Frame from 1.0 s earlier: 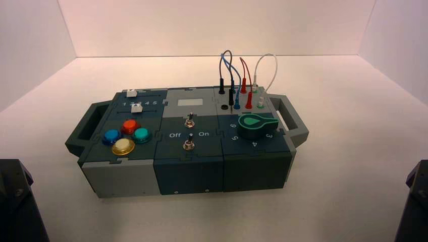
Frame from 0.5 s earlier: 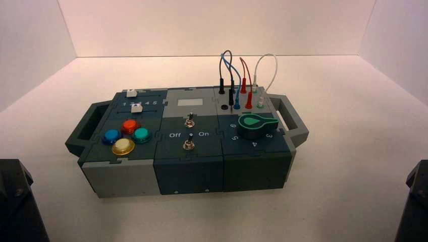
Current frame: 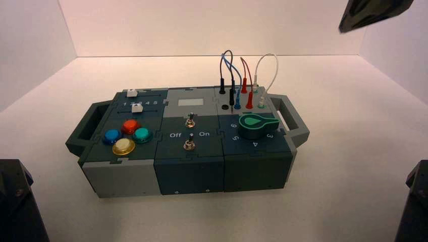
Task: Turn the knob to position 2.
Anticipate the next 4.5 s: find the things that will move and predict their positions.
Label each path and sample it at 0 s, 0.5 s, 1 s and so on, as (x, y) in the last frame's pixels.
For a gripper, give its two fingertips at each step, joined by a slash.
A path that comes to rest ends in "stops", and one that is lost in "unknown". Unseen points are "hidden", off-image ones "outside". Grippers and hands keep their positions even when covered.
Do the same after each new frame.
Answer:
left gripper: outside (135, 27)/(138, 25) (145, 43)/(148, 40) (150, 51)/(153, 48) (152, 54)/(155, 51) stops
right gripper: (339, 29)/(342, 32) (315, 51)/(318, 54) (298, 88)/(302, 91) (288, 110)/(292, 113) (281, 121)/(285, 123) (277, 124)/(280, 126) (276, 128)/(279, 130) (272, 124)/(275, 126) (269, 121)/(272, 124) (269, 121)/(272, 124)

